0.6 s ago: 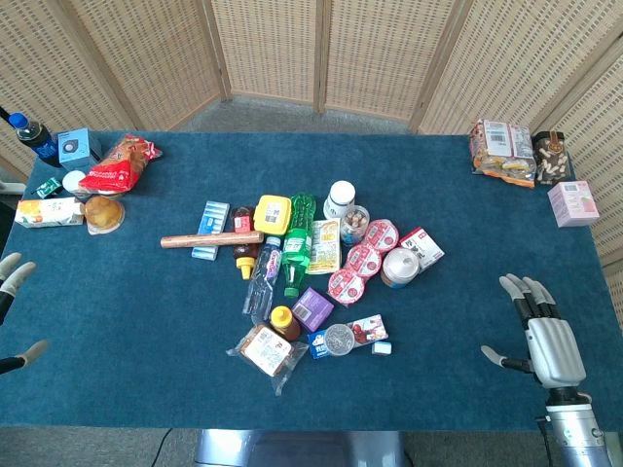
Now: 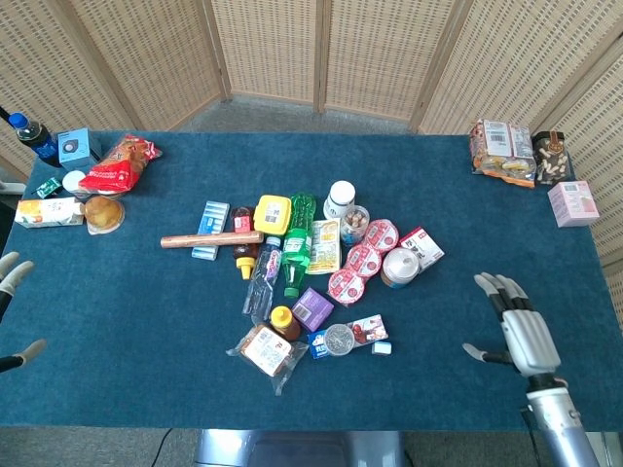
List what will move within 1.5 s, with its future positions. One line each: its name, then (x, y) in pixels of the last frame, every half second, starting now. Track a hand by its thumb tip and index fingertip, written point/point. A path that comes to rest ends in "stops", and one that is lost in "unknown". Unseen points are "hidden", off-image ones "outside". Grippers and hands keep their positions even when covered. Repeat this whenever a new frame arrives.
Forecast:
right robot hand: (463, 345)/(475, 276) (401, 307)/(400, 242) (393, 293)/(396, 241) (385, 278)/(392, 241)

